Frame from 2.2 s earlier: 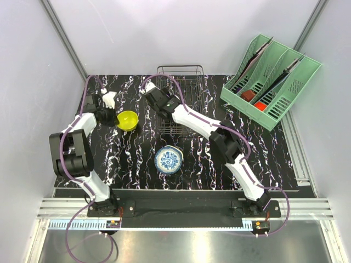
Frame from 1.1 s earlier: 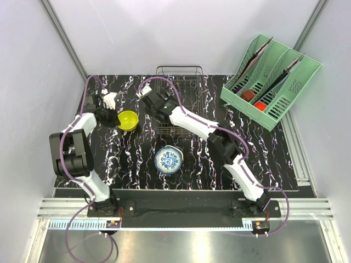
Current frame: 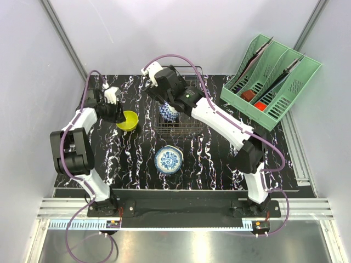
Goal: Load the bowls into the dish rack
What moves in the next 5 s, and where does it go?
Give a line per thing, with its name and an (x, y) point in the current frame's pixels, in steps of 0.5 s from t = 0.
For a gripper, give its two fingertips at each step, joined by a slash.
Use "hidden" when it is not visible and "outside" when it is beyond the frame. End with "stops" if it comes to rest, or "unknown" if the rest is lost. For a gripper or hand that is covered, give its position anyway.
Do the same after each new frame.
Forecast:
yellow bowl: (127, 121) (127, 121) (128, 122) (144, 112) (158, 105) (164, 102) (165, 101) (166, 100) (167, 101) (167, 98) (177, 92)
robot's left gripper: (117, 117)/(125, 119) (113, 115)/(124, 116) (121, 121)/(121, 121) (136, 106)/(136, 106) (159, 101)/(159, 101) (162, 95)/(162, 95) (163, 94)/(163, 94) (163, 93)/(163, 93) (162, 91)/(167, 95) (155, 89)/(167, 98) (119, 97)/(134, 102)
robot's right gripper: (161, 95)/(176, 81) (163, 97)/(178, 83) (164, 97)/(179, 83) (177, 92)/(193, 84) (166, 103)/(175, 102) (166, 103)/(172, 104) (169, 101)/(171, 103) (173, 95)/(172, 99) (174, 96)/(173, 100) (173, 97)/(174, 101) (181, 90)/(191, 89)

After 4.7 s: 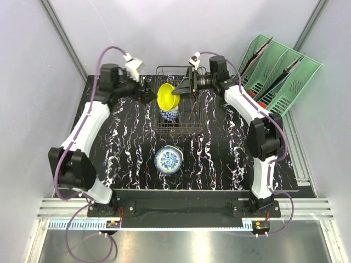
yellow bowl: (168, 97) (179, 91) (184, 90) (186, 92) (185, 97) (185, 98) (187, 101) hidden hidden (187, 108) (187, 108)
robot's left gripper: (143, 88)/(156, 95) (120, 107)/(135, 112) (118, 117)/(133, 125) (118, 118)/(133, 125) (118, 118)/(133, 125) (118, 118)/(133, 125) (119, 119)/(134, 126) (119, 119)/(134, 126) (125, 122)/(138, 132) (145, 144)/(153, 157) (151, 142)/(159, 155)
robot's right gripper: (172, 93)/(176, 96) (185, 92)/(196, 89) (186, 96)/(196, 88) (180, 104)/(189, 95) (179, 109)/(187, 100) (180, 106)/(188, 96) (182, 110)/(190, 100) (182, 114)/(191, 103) (179, 111)/(190, 97) (198, 83)/(217, 68) (203, 92)/(220, 78)

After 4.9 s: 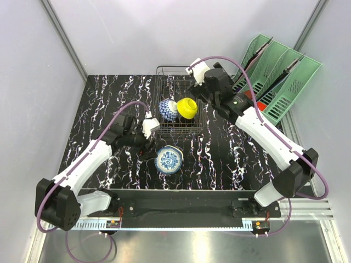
blue and white floral bowl: (168, 160) (168, 160) (168, 160) (168, 160) (167, 163) (165, 159) (159, 142) (161, 139) (163, 133) (166, 133) (165, 131)
robot's left gripper: (150, 143)/(158, 156) (157, 147)/(160, 152) (159, 149)/(160, 151) (161, 153)/(161, 154) (162, 154)/(162, 154) (161, 149)/(161, 149) (154, 131)/(154, 131) (158, 128)/(158, 128) (160, 122)/(160, 122) (163, 121)/(163, 121) (163, 118)/(163, 118)
robot's right gripper: (204, 91)/(221, 77) (203, 93)/(220, 78) (202, 95)/(218, 81) (201, 94)/(218, 80) (201, 93)/(217, 79) (200, 95)/(216, 81) (186, 99)/(201, 87) (175, 122)/(182, 115) (173, 128)/(179, 126) (170, 127)/(176, 127) (170, 128)/(176, 128)

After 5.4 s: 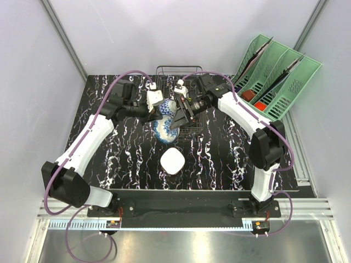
blue and white floral bowl: (166, 129) (167, 129) (167, 129) (168, 129) (168, 128) (168, 128) (169, 128) (180, 100) (188, 87) hidden hidden
robot's left gripper: (163, 117)/(163, 117) (163, 117)/(163, 117) (164, 117)/(164, 117) (164, 116)/(164, 116) (164, 116)/(164, 116) (164, 113)/(165, 117) (158, 101)/(166, 117) (120, 94)/(136, 105) (130, 121)/(141, 135) (134, 129)/(143, 143) (132, 130)/(142, 143)
robot's right gripper: (170, 129)/(176, 130) (170, 128)/(174, 130) (171, 124)/(175, 126) (171, 124)/(175, 126) (172, 123)/(175, 126) (172, 123)/(175, 126) (172, 124)/(175, 126) (174, 100)/(184, 95) (185, 88)/(196, 80) stops

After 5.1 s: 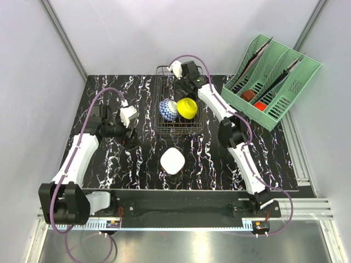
robot's right gripper: (186, 88)/(194, 78) (186, 88)/(194, 78) (186, 91)/(196, 79) (187, 95)/(197, 83) (188, 94)/(198, 82) (189, 93)/(199, 81) (187, 84)/(201, 73) (186, 101)/(199, 90) (188, 106)/(200, 96) (187, 101)/(201, 91) (191, 100)/(205, 90)

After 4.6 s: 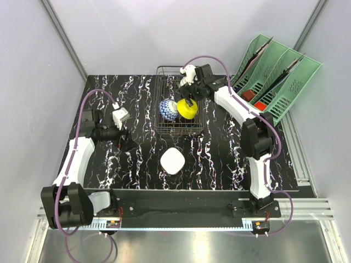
square bowl with white inside: (172, 161) (172, 161) (172, 161) (172, 161) (172, 161) (172, 160) (169, 154) (166, 141) (168, 140) stops
robot's left gripper: (129, 133)/(139, 144) (129, 133)/(139, 144) (135, 135)/(143, 148) (159, 148)/(161, 164) (172, 143)/(173, 157) (174, 151)/(174, 151) (171, 144)/(171, 144) (165, 124)/(165, 124) (167, 128)/(167, 128) (173, 127)/(173, 127) (171, 126)/(171, 126)
robot's right gripper: (187, 102)/(200, 92) (193, 101)/(207, 90) (198, 92)/(213, 81) (213, 104)/(230, 90) (214, 109)/(230, 95) (213, 107)/(229, 93) (208, 108)/(223, 94) (182, 122)/(190, 117) (177, 127)/(181, 126) (171, 135)/(175, 134) (172, 137)/(176, 137)

